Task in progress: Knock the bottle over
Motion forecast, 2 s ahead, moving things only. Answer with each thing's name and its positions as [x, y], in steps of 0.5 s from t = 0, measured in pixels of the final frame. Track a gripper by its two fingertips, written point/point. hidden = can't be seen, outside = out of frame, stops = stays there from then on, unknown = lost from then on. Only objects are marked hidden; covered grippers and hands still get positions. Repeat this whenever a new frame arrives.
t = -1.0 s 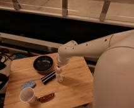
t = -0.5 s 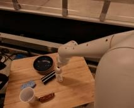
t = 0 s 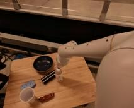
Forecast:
small white bottle: [59, 75] [59, 75] [60, 77] [66, 82] [71, 85]
robot's right gripper: [57, 67]/[60, 67] [56, 68]/[59, 67] [56, 69]/[59, 69] [55, 70]/[58, 70] [56, 72]/[60, 72]

